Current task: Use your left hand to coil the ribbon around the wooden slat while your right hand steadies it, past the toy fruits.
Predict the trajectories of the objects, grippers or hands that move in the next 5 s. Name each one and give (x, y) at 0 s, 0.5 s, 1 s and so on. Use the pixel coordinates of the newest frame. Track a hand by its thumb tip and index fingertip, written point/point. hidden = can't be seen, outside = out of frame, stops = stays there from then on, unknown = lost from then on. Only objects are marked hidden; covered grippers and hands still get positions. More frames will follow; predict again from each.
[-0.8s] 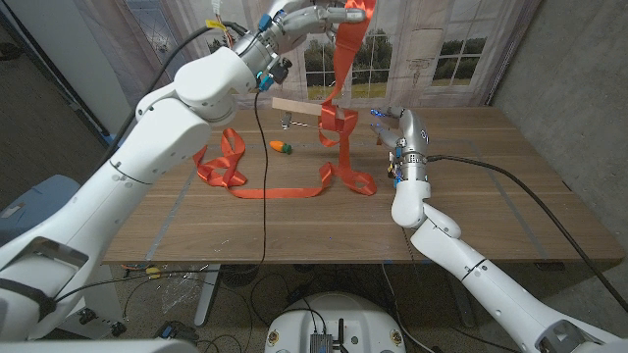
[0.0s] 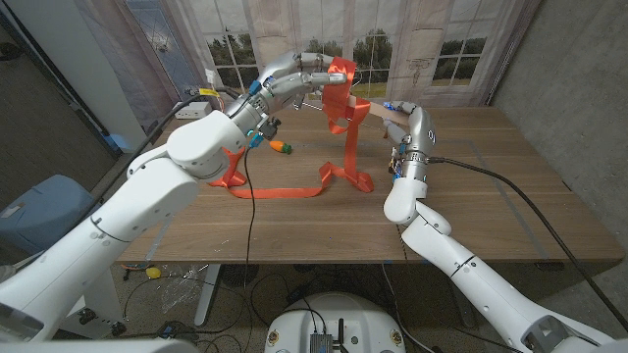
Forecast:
red satin ribbon: (300, 147) (298, 149) (295, 150) (292, 155) (288, 160) (283, 166) (284, 171) stops
wooden slat hanger with metal clips: (353, 104) (354, 102) (356, 100) (351, 109) (342, 126) (332, 143) (328, 156) (327, 157) (329, 154) (334, 164) (334, 164)
orange toy carrot: (281, 147) (281, 147) (281, 147) (281, 147) (281, 147) (281, 147) (281, 147) (281, 147) (273, 137) (260, 121) (256, 121)
left robot hand: (345, 78)/(341, 62) (329, 105)/(320, 88) (313, 132)/(299, 115) (303, 149)/(288, 131) (297, 158)/(283, 141) (292, 167)/(278, 151) (289, 176)/(276, 161) (290, 184)/(278, 169) (288, 186)/(279, 168) (285, 175)/(278, 158) (285, 155)/(277, 142)
right robot hand: (385, 122)/(384, 105) (389, 122)/(389, 104) (393, 122)/(393, 104) (388, 127)/(388, 110) (377, 136)/(376, 121) (366, 145)/(364, 131) (360, 154)/(357, 141) (358, 158)/(355, 145) (359, 155)/(356, 144) (358, 150)/(356, 139) (358, 139)/(354, 129)

